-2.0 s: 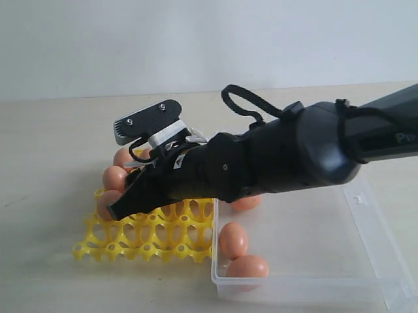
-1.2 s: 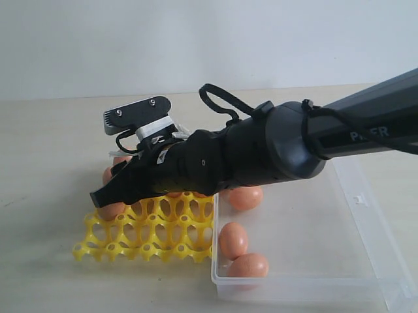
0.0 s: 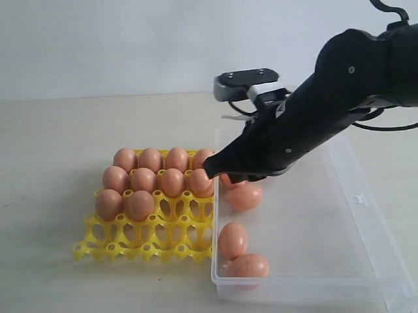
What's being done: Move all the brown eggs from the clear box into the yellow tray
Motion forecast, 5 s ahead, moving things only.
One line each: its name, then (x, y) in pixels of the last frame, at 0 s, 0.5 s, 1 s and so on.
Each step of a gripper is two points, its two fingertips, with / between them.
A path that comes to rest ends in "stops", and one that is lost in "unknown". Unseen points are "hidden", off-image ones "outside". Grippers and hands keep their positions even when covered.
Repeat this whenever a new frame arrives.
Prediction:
brown egg: (246, 197) (246, 197) (244, 198) (241, 199) (243, 202) (228, 177) (201, 136) hidden hidden hidden (168, 205)
robot's right gripper: (230, 176)/(237, 174) (236, 191)/(268, 190) (227, 196)/(259, 201) (223, 195)/(254, 203) (228, 192)/(253, 199) (230, 152)/(257, 153) (151, 149)/(183, 138) (128, 174)/(158, 160) (137, 183)/(165, 170) (141, 194)/(169, 180) (140, 196)/(170, 181)

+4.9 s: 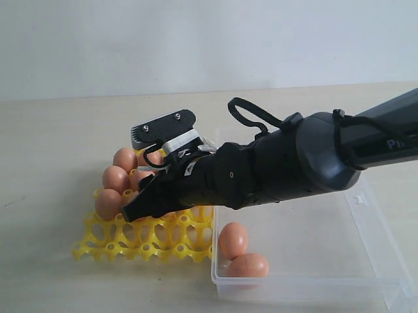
brown egg: hidden hidden hidden (266, 158) (266, 158) (265, 158) (263, 158) (273, 151) (250, 144) hidden hidden
robot's right gripper: (141, 196)/(170, 181) (134, 175)/(166, 160) (185, 110)/(185, 110) (250, 132)/(269, 129) (257, 145)/(281, 143) (252, 151)/(276, 150) (250, 152)/(273, 151) (259, 149)/(283, 146) (214, 139)/(241, 133) (168, 167)/(195, 157) (172, 186)/(198, 175)

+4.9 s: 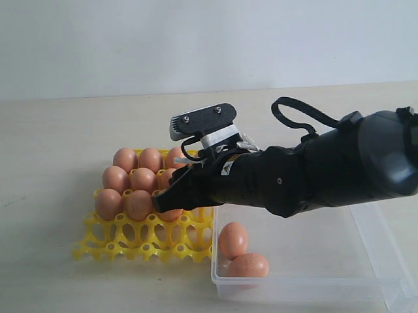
brown egg: hidden hidden hidden hidden (232, 176) (232, 176) (232, 176) (232, 177) (232, 179) (232, 187) (232, 188)
robot's right gripper: (171, 185)/(198, 174) (172, 191)/(199, 179) (171, 187)/(198, 174) (166, 177)/(198, 163) (197, 139)/(208, 135) (236, 142)/(257, 136) (231, 144)/(251, 134) (228, 150)/(248, 139) (230, 166)/(252, 152) (230, 171)/(251, 156) (225, 169)/(244, 158)

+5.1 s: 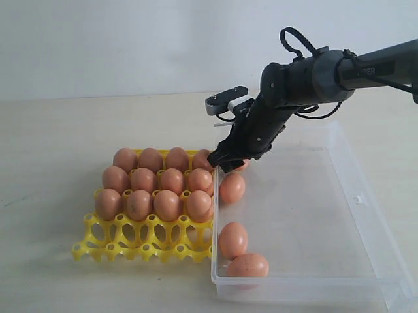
brown egg: (237, 160) hidden hidden hidden hidden (94, 221) (94, 230) stops
brown egg: (232, 188) (241, 194) (238, 193) (235, 199) stops
robot's right gripper: (224, 169)/(243, 159) (242, 166)/(265, 156) (170, 163)/(199, 148) (89, 218)/(115, 195) (65, 230)/(93, 210) (65, 233)/(93, 212) (67, 234)/(97, 213) (68, 234)/(98, 214) (71, 236)/(100, 216) (88, 235)/(114, 215) (90, 232)/(121, 209)

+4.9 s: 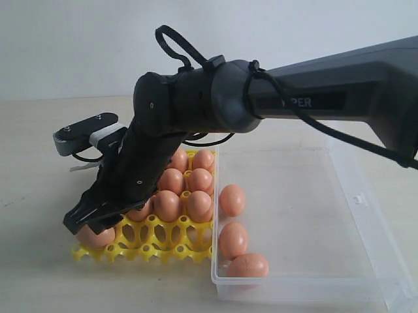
brown egg: (232, 200) (232, 200) (232, 200) (232, 200) (232, 200) (232, 200) (232, 200) (238, 199) (244, 195) hidden hidden
robot's right gripper: (93, 229)/(120, 209) (81, 235)/(114, 211) (83, 241)/(114, 216) (85, 218)/(115, 195) (180, 148)/(210, 132) (237, 189)/(267, 191) (226, 183)/(255, 185) (221, 196)/(249, 196) (223, 196)/(249, 194) (219, 128)/(250, 125) (124, 193)/(158, 180)

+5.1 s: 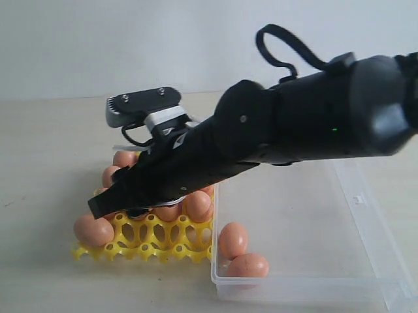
brown egg: (138, 205) hidden hidden hidden hidden hidden (140, 198) (140, 198) (140, 198) (139, 197) (135, 196)
brown egg: (248, 269) (248, 269) (248, 269) (248, 269) (248, 269) (248, 269) (248, 269) (248, 269) (248, 269) (245, 269) (238, 269)
robot's right gripper: (112, 203)/(145, 188) (103, 232)/(134, 216) (100, 227)/(131, 212) (99, 216)/(130, 202) (109, 219)/(140, 204) (103, 213)/(138, 197) (97, 199)/(133, 183) (211, 172)/(214, 171) (225, 191)/(257, 193) (220, 222)/(252, 226) (212, 243)/(240, 244)

